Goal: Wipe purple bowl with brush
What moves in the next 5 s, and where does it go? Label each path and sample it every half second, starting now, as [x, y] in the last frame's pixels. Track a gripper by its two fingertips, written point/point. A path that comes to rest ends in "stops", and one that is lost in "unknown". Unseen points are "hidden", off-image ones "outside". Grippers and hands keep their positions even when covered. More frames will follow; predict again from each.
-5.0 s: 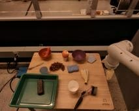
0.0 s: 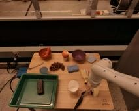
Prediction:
robot's right gripper: [93, 95]/[85, 80] [93, 96]/[83, 82] [92, 97]/[83, 83] [90, 97]/[83, 87] [88, 93]/[87, 90] [89, 95]/[84, 89] [92, 99]/[83, 85] [92, 99]/[83, 85] [91, 100]/[81, 86] [89, 100]/[82, 91] [88, 98]/[83, 92]

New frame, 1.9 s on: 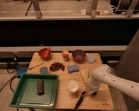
dish brush with black handle: [86, 95] [86, 95] [86, 95] [86, 95] [87, 96] [87, 96] [87, 97] [88, 94] [89, 91] [89, 87] [90, 84]
robot's right gripper: [88, 94]/[86, 90] [88, 94]/[85, 90] [91, 99]/[83, 86] [92, 99]/[83, 85] [91, 100]/[82, 86] [89, 100]/[81, 90] [87, 98]/[83, 92] [88, 96]/[84, 91] [88, 91]/[88, 90] [90, 87]/[89, 86] [92, 83]/[92, 82]

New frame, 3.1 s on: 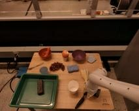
dish brush with black handle: [88, 97] [88, 93] [89, 90] [89, 87] [90, 83] [91, 80] [91, 77] [92, 73] [93, 70] [93, 67] [94, 63]
robot's right gripper: [88, 98]/[83, 92] [88, 94]/[85, 91] [88, 90]/[88, 89] [90, 87]/[89, 86] [93, 82]/[92, 81] [94, 79]/[93, 78] [94, 76]/[94, 75] [94, 74]/[93, 73] [94, 71]/[93, 70] [93, 67]/[93, 66] [93, 63]/[92, 62]

